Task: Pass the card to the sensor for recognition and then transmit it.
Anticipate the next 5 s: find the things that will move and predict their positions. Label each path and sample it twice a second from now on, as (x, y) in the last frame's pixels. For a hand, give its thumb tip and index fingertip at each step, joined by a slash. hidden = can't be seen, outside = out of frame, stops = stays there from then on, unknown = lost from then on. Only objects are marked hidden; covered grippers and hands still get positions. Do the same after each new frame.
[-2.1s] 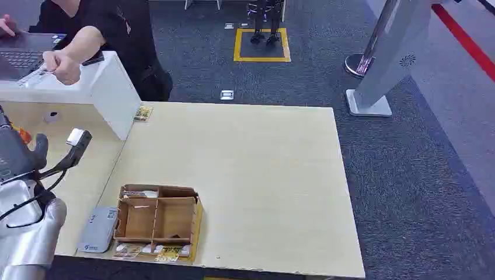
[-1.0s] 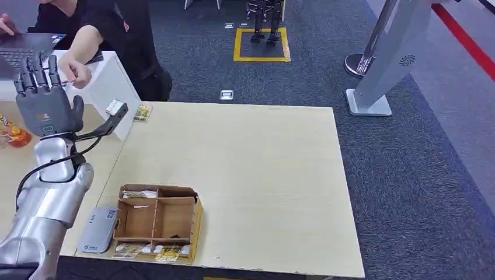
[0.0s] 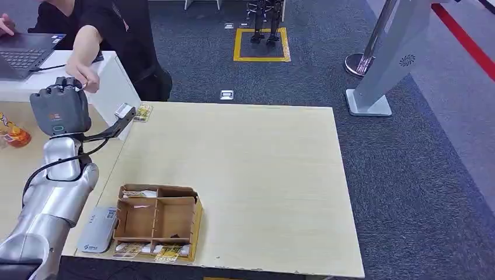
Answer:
white ID card: hidden (121, 133) (118, 147) (113, 171) (107, 195) (87, 220) (26, 241) (2, 248) hidden (6, 261) (14, 246)
gray robot hand: (80, 90)/(75, 80) (113, 119)/(108, 112) (121, 146)/(115, 141) (112, 172)/(105, 167) (103, 198)/(94, 194) (82, 222)/(71, 220) (26, 241)/(13, 241) outside outside outside (8, 252)/(3, 255)
human hand on the right: (82, 82)/(87, 86) (63, 29)/(61, 25) (89, 35)/(89, 31) (145, 81)/(152, 82) (189, 117)/(202, 122) (189, 116)/(201, 121) (187, 121)/(196, 126) (184, 138)/(191, 146) (191, 131)/(198, 138) (229, 128)/(241, 131) (228, 128)/(241, 132)
human hand on the left: (13, 34)/(0, 32) (11, 35)/(0, 32) (9, 34)/(0, 32) (7, 32)/(0, 31) (5, 31)/(0, 31) (4, 32)/(0, 31) (4, 34)/(0, 32) (4, 35)/(0, 34) stops

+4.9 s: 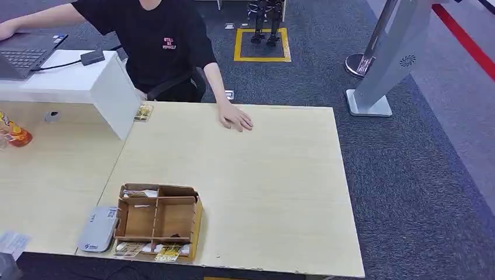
white ID card: (9, 248) (31, 239) (57, 231) (78, 226) (85, 227) (86, 227) (88, 233) (89, 243) (82, 253) (76, 259) (74, 258)
gray card reader: (99, 229) (99, 229) (99, 229) (101, 227) (106, 225) (109, 223) stops
gray laptop: (22, 54) (22, 54) (22, 54) (22, 54) (23, 55) (26, 55) (29, 55) (36, 49) (40, 47) stops
black external drive: (92, 57) (92, 57) (92, 57) (92, 57) (93, 57) (94, 58) (100, 57) (116, 55) (127, 69) (129, 78) (129, 78)
gray robot hand: (3, 254)/(0, 258) (27, 243)/(17, 246) (54, 231)/(42, 233) (75, 225)/(64, 226) (81, 227)/(70, 228) (84, 228)/(72, 231) (85, 235)/(74, 238) (86, 245)/(75, 248) (80, 255)/(70, 260) (72, 260)/(64, 265) (70, 259)/(62, 264)
human hand on the right: (229, 128)/(241, 131) (226, 129)/(241, 133) (225, 129)/(241, 131) (226, 129)/(239, 133) (192, 110)/(198, 115) (102, 67)/(99, 73) (90, 55)/(85, 59) (107, 60)/(103, 54) (120, 72)/(116, 70) (136, 84)/(135, 93) (169, 104)/(175, 109)
human hand on the left: (4, 38)/(0, 36) (4, 37)/(0, 36) (4, 35)/(0, 34) (4, 31)/(0, 30) (6, 32)/(0, 32) (11, 31)/(0, 35) (16, 30)/(0, 39) (23, 30)/(15, 35) (30, 30)/(23, 32) (33, 30)/(25, 32) (36, 30)/(24, 33)

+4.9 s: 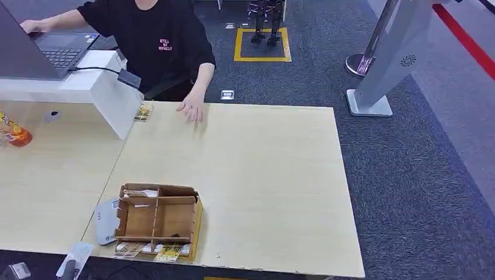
white ID card: (75, 261) (70, 247) (68, 239) (62, 231) (55, 224) (47, 195) hidden hidden hidden hidden (54, 104)
gray laptop: (40, 47) (40, 47) (36, 48) (32, 51) stops
black external drive: (129, 79) (128, 72) (115, 66) (106, 72) stops
gray robot hand: (71, 261)/(63, 266) (67, 248)/(59, 254) (65, 238)/(56, 244) (59, 232)/(49, 237) (54, 225)/(42, 229) (45, 198)/(33, 196) outside outside outside outside (45, 109)/(34, 104)
human hand on the right: (177, 110)/(186, 119) (138, 79)/(128, 70) (125, 70)/(114, 61) (114, 77)/(104, 66) (154, 98)/(159, 102) (196, 121)/(207, 129) (191, 117)/(197, 124) (174, 105)/(175, 112) (137, 96)/(134, 103) (86, 89)/(83, 97) (50, 82)/(50, 89)
human hand on the left: (36, 30)/(24, 32) (36, 30)/(26, 33) (30, 31)/(19, 36) (22, 32)/(8, 38) (23, 29)/(4, 25) (24, 30)/(12, 33) (23, 31)/(12, 37) (21, 31)/(8, 39) stops

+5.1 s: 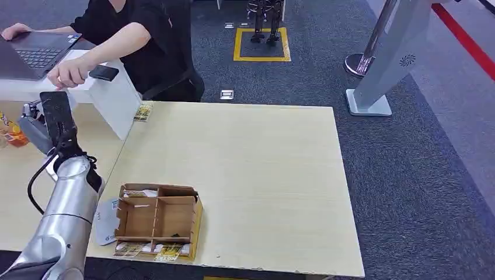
white ID card: (62, 103) (82, 97) (89, 94) (118, 46) (151, 79) (159, 114) stops
gray robot hand: (53, 108)/(41, 103) (74, 104)/(63, 100) (90, 103)/(67, 95) (97, 117)/(59, 112) (102, 178)/(59, 146) (104, 227)/(60, 170) (118, 217)/(71, 169) (172, 217)/(128, 176) (186, 233)/(151, 187) (182, 247)/(159, 202) (174, 254)/(160, 211)
human hand on the right: (54, 80)/(59, 87) (73, 80)/(84, 88) (81, 74)/(94, 86) (124, 34)/(127, 46) (157, 69)/(157, 77) (162, 105)/(162, 114) (178, 110)/(183, 114) (210, 121)/(220, 128) stops

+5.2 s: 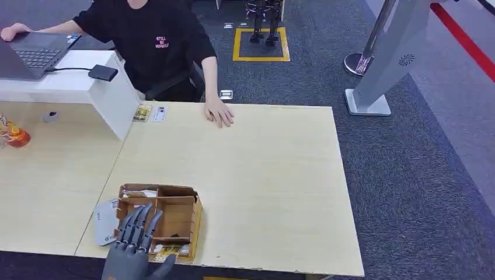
brown compartment organizer box: (159, 222) (159, 222) (159, 222) (159, 222) (159, 222) (159, 222) (159, 222) (161, 221) (167, 217) (175, 216) (176, 216)
gray robot hand: (172, 256)/(161, 211) (195, 252)/(191, 205) (205, 256)/(207, 208) (196, 266)/(202, 219) (192, 264)/(201, 218) (193, 257)/(201, 212) (199, 256)/(201, 209) (199, 261)/(198, 212) (193, 268)/(196, 220) (179, 271)/(182, 223) (170, 270)/(172, 223)
human hand on the right: (210, 120)/(220, 127) (211, 118)/(219, 126) (211, 118)/(218, 125) (211, 118)/(219, 125) (211, 118)/(219, 125) (182, 126)/(190, 132) (131, 156)/(141, 160) (125, 182)/(137, 186) (136, 181)/(147, 185) (145, 178)/(155, 183) (148, 162)/(161, 163)

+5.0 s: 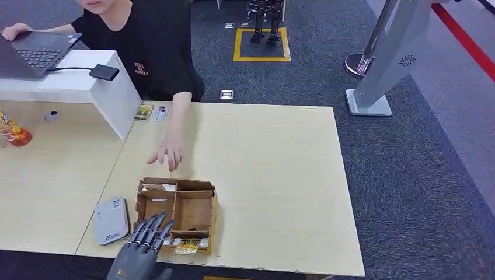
gray robot hand: (170, 270)/(172, 223) (179, 266)/(185, 219) (169, 266)/(180, 222) (159, 263)/(170, 220) (159, 262)/(169, 222) (159, 262)/(168, 224) (159, 261)/(167, 226) (157, 260)/(165, 226) (155, 258)/(162, 226) (155, 256)/(161, 228) (155, 254)/(159, 231)
human hand on the right: (148, 162)/(161, 163) (217, 128)/(231, 129) (220, 128)/(230, 130) (217, 129)/(227, 131) (213, 133)/(225, 135) (210, 136)/(222, 139) (207, 140)/(220, 142) (186, 149)/(206, 151) (165, 157)/(191, 159) (181, 150)/(203, 153) (198, 143)/(215, 147)

